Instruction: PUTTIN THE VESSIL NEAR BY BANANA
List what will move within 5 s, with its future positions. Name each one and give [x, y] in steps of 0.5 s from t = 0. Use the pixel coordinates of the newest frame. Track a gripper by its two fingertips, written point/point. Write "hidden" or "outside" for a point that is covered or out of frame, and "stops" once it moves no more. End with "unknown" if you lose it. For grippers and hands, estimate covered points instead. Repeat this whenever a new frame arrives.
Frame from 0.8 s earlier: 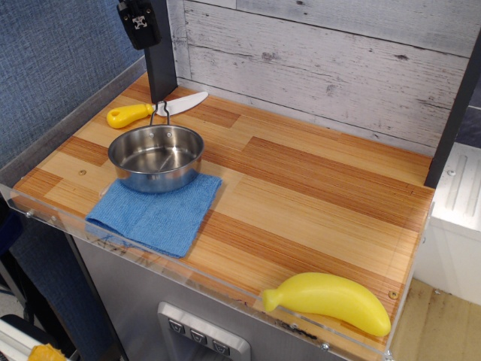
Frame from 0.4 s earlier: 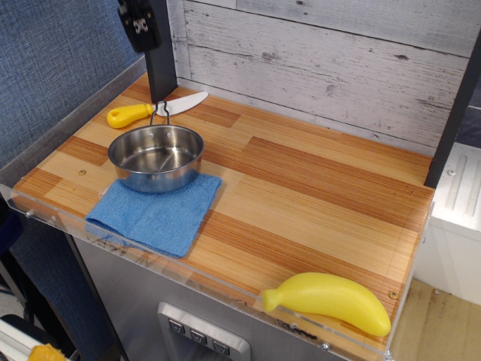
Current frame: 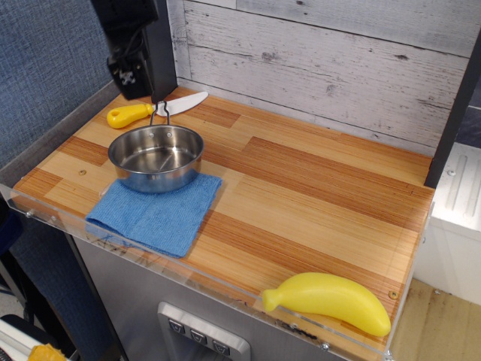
small steel pan: [156, 156] [156, 156] [156, 156] [156, 154] [157, 145] [158, 144] [128, 114] [145, 83] [204, 108] [256, 157] [294, 194]
yellow-handled toy knife: [154, 110] [154, 110] [154, 110] [154, 110] [154, 110] [154, 110] [133, 119] [123, 124] stops
black robot gripper: [139, 98]/[143, 81] [139, 135]/[144, 112] [140, 172]/[145, 144] [141, 199]/[147, 169] [144, 186]/[147, 169] [148, 183]/[150, 167] [126, 153]/[125, 137] [147, 126]/[147, 109] [202, 157]/[203, 138] [250, 212]/[253, 192] [285, 253]/[289, 231]

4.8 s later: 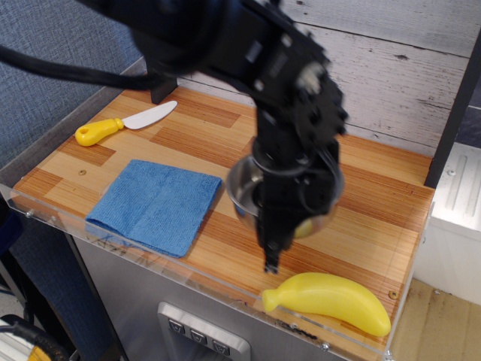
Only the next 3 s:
small steel pan: [285, 191] [307, 198] [321, 202] stops
yellow toy banana: [331, 299] [327, 289] [325, 284] [329, 297] [333, 298] [336, 290] [340, 293]
black robot gripper: [275, 250]/[279, 229] [301, 257]/[304, 235] [316, 263]/[319, 235] [309, 273]/[312, 230] [295, 265]/[301, 221] [278, 203]/[281, 171] [260, 123]/[257, 104]

